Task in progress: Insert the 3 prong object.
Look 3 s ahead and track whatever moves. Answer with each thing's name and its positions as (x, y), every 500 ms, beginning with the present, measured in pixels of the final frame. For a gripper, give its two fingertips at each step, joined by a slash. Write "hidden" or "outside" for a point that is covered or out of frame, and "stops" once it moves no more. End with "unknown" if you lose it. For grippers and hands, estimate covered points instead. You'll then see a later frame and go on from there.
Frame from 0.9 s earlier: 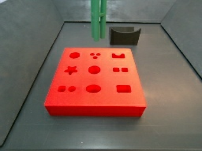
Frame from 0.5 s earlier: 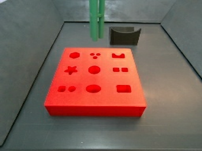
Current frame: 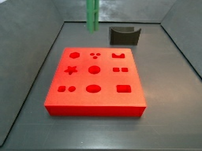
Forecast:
green three-prong peg: (92, 2) (89, 12) (91, 17) (93, 23) (95, 28) (95, 31) (96, 38)
robot gripper: outside outside outside outside (87, 18)/(105, 16) (87, 21)/(105, 19) (88, 28)/(105, 26)

